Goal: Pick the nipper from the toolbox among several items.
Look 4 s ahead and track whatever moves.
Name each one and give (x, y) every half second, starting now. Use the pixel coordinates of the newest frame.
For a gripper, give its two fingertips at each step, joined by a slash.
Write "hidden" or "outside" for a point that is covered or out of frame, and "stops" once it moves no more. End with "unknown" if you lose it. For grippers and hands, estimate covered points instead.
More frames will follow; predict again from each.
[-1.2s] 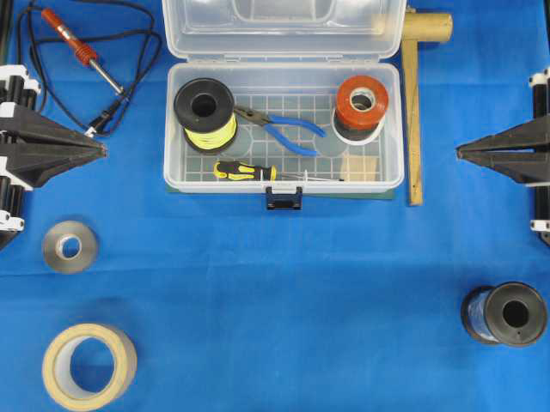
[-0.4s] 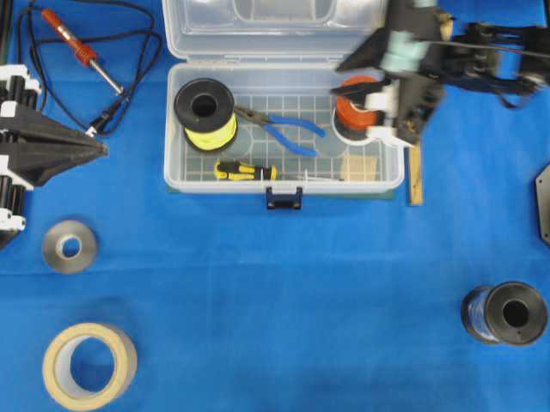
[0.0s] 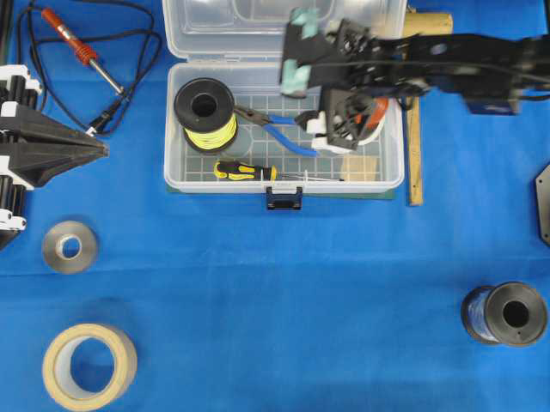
blue-handled nipper pliers: (282, 129) (282, 129) (282, 128) (282, 121) (289, 195) (286, 262) (288, 271) stops
robot's right gripper: (293, 121)/(304, 77) (287, 133)/(297, 94) (288, 120)/(290, 109) (291, 80)/(294, 66) (299, 204)/(299, 189) (297, 268)/(298, 255) (300, 281)/(303, 234) (338, 240)/(339, 181) (440, 191)/(442, 129)

